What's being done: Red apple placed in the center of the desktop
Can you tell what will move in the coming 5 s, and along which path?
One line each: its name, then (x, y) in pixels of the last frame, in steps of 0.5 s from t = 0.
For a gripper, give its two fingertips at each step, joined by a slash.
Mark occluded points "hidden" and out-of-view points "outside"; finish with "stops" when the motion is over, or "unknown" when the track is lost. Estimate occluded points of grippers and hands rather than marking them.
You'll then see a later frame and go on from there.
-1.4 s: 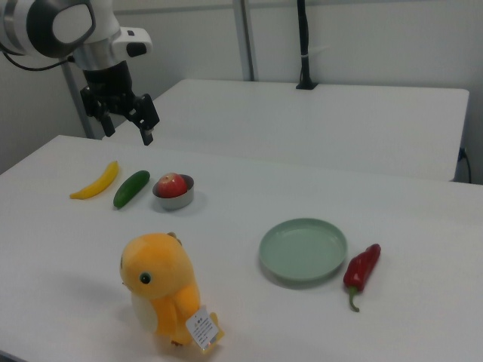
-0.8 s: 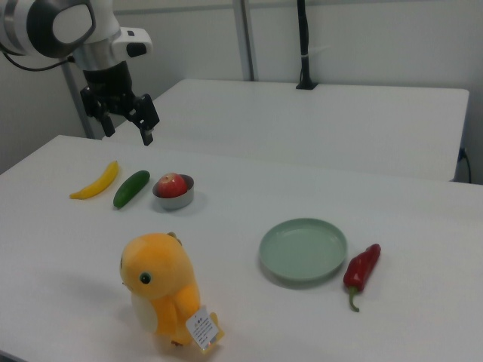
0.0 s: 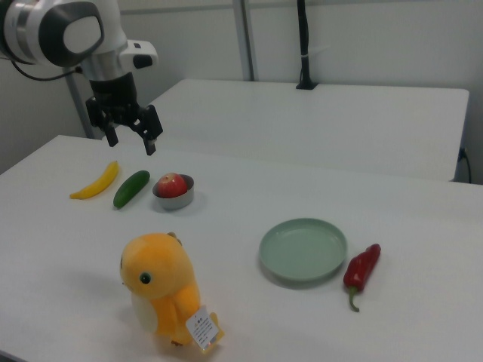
red apple: (172, 187) (172, 187) (172, 187) (172, 187) (172, 187) (173, 188) (172, 181) (172, 170) (171, 164) (172, 197) (172, 230)
gripper: (152, 153)/(118, 146) (166, 152)/(135, 145) (170, 153)/(145, 144) (188, 178)/(163, 171) (184, 181)/(160, 175) (188, 185)/(165, 181) (187, 183)/(168, 180) (185, 171)/(166, 168) (183, 154)/(164, 151) (187, 179)/(164, 178) (189, 222)/(164, 221)

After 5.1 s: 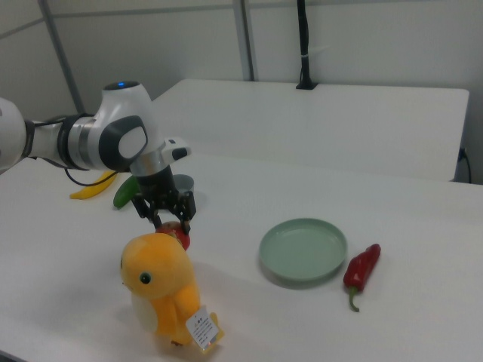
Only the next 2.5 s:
red apple: (172, 238) (174, 244) (177, 249) (178, 253) stops
gripper: (188, 231)/(163, 230) (192, 242)/(168, 241) (194, 242)/(170, 241) (196, 241)/(165, 240) (195, 204)/(163, 202) (169, 156)/(139, 148)

